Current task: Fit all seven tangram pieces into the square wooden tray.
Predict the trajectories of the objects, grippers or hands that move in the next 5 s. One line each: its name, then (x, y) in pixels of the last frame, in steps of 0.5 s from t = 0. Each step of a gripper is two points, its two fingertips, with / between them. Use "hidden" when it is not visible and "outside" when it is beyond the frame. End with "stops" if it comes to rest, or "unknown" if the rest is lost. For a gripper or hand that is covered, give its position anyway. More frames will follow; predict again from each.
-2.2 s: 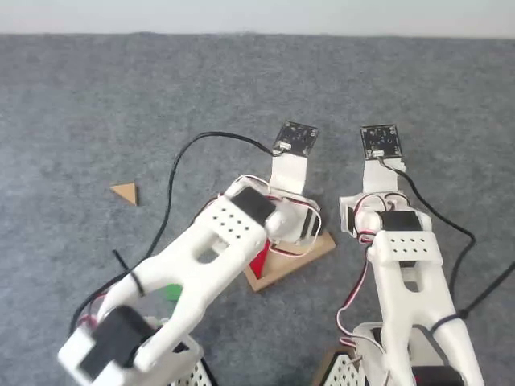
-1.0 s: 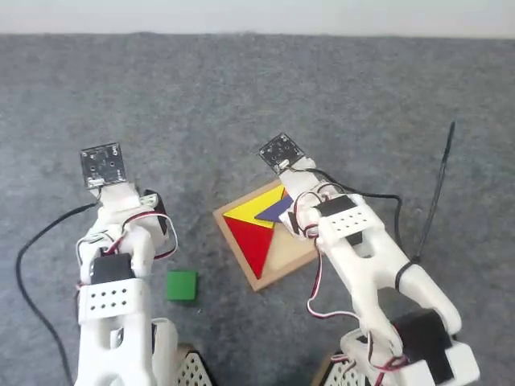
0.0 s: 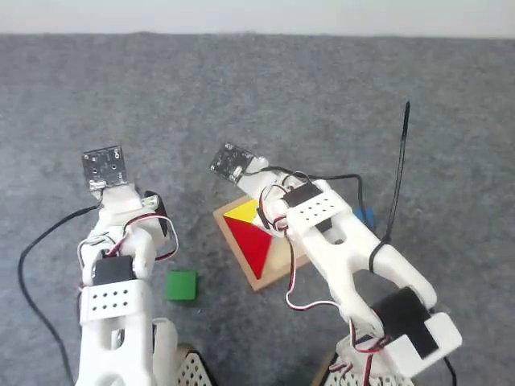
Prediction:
left gripper: (160, 224)/(134, 231) (160, 224)/(134, 231) (164, 225)/(138, 231) (164, 225)/(138, 231) (164, 225)/(138, 231) (164, 225)/(138, 231) (164, 225)/(138, 231) (168, 224)/(142, 229) (184, 226)/(157, 229) (234, 246)/(207, 243) (262, 263)/(234, 258)
right gripper: (275, 227)/(288, 207) (286, 240)/(294, 219) (274, 222)/(287, 204) (278, 228)/(291, 210) (290, 231)/(303, 213) (290, 229)/(304, 212) (291, 227)/(305, 210) (300, 231)/(314, 215) (318, 239)/(335, 226) (343, 251)/(362, 243) (342, 256)/(362, 248)

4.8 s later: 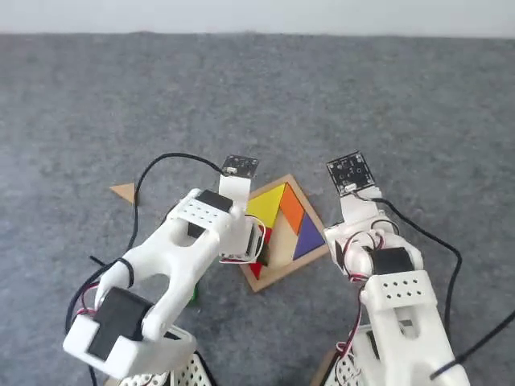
square wooden tray: (274, 231) (268, 229) (259, 224) stops
large red triangle: (251, 241) (245, 237) (235, 227) (232, 222) stops
large yellow triangle: (260, 208) (259, 205) (254, 199) stops
purple triangle: (307, 238) (303, 240) (289, 241) (283, 241) stops
left gripper: (265, 265)/(237, 259) (259, 260)/(230, 256) (238, 237)/(209, 234) (190, 205)/(161, 206) (139, 185)/(111, 195) (135, 182)/(110, 197) (134, 180)/(109, 198) (137, 181)/(111, 197) (139, 183)/(113, 197) (140, 187)/(115, 199) (142, 191)/(117, 200)

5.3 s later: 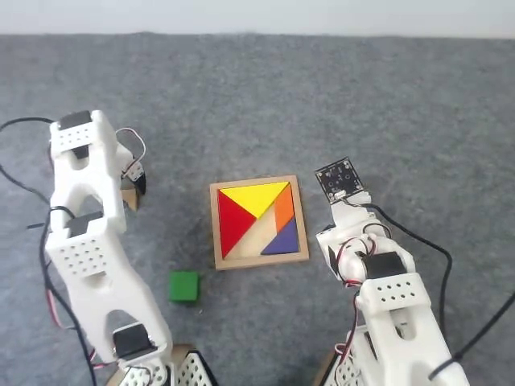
small tan triangle: (128, 197) (120, 202) (116, 207) (117, 207) (118, 207) (116, 204) (117, 208) stops
left gripper: (142, 193)/(118, 200) (133, 201)/(110, 204) (126, 198)/(101, 204) (119, 217)/(107, 201) (111, 228)/(110, 197) (112, 226)/(114, 195) (109, 222)/(110, 193) (115, 222)/(116, 194) (121, 222)/(124, 195) (118, 221)/(122, 195) (117, 219)/(121, 195)

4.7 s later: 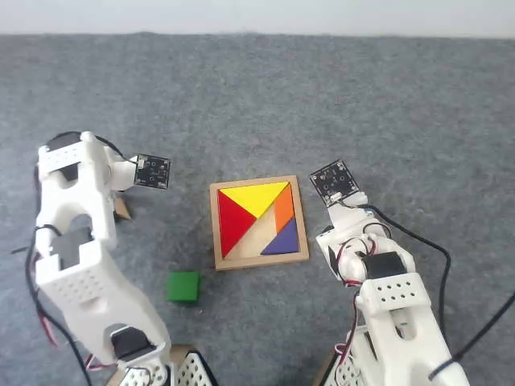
small tan triangle: (120, 209) (121, 207) (123, 209) (135, 216) hidden hidden hidden (254, 242) (254, 243) (252, 244) (250, 246)
left gripper: (117, 221)/(121, 195) (117, 217)/(121, 195) (119, 218)/(121, 198) (140, 222)/(129, 206) (177, 233)/(168, 216) (214, 243)/(208, 225) (251, 254)/(248, 235) (252, 260)/(244, 234) (208, 239)/(189, 227) (168, 229)/(144, 230) (153, 239)/(128, 240)
right gripper: (338, 260)/(357, 250) (338, 260)/(357, 250) (338, 260)/(357, 250) (338, 260)/(357, 250) (338, 260)/(357, 250) (338, 260)/(357, 250) (338, 260)/(357, 250) (338, 260)/(357, 250) (329, 258)/(347, 247) (307, 258)/(322, 244) (280, 260)/(292, 244)

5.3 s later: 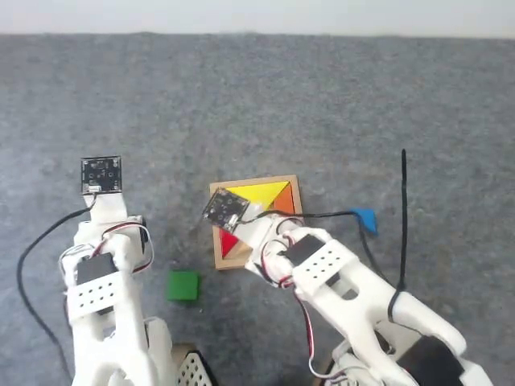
green square: (183, 286) (183, 286) (183, 286) (183, 286) (183, 286) (183, 286) (183, 286) (178, 285) (174, 283) (171, 282) (169, 281)
left gripper: (143, 244)/(119, 246) (143, 244)/(119, 246) (143, 244)/(119, 246) (144, 245)/(120, 247) (149, 249)/(126, 249) (154, 253)/(132, 251) (162, 258)/(138, 254) (178, 271)/(150, 263) (194, 284)/(161, 272) (193, 289)/(161, 273) (187, 291)/(159, 272)
right gripper: (263, 261)/(274, 244) (261, 260)/(272, 243) (259, 259)/(270, 243) (260, 259)/(271, 243) (275, 264)/(287, 248) (289, 269)/(303, 253) (301, 272)/(316, 257) stops

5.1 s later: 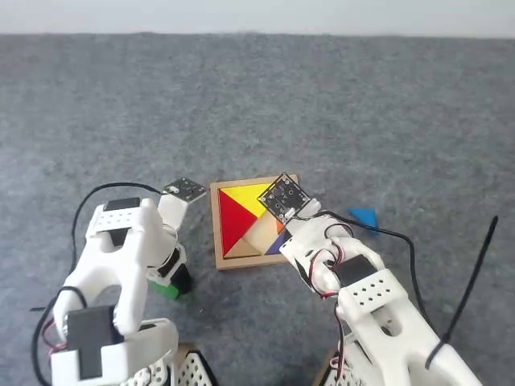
green square: (169, 281) (170, 268) (163, 241) (164, 242) (164, 242) (165, 243) (165, 246) (166, 250) stops
left gripper: (186, 291)/(159, 272) (186, 274)/(159, 258) (172, 231)/(147, 225) (177, 246)/(151, 233) (181, 261)/(154, 242) (184, 272)/(157, 248) (180, 268)/(156, 244) (176, 263)/(155, 241) (173, 267)/(154, 245) stops

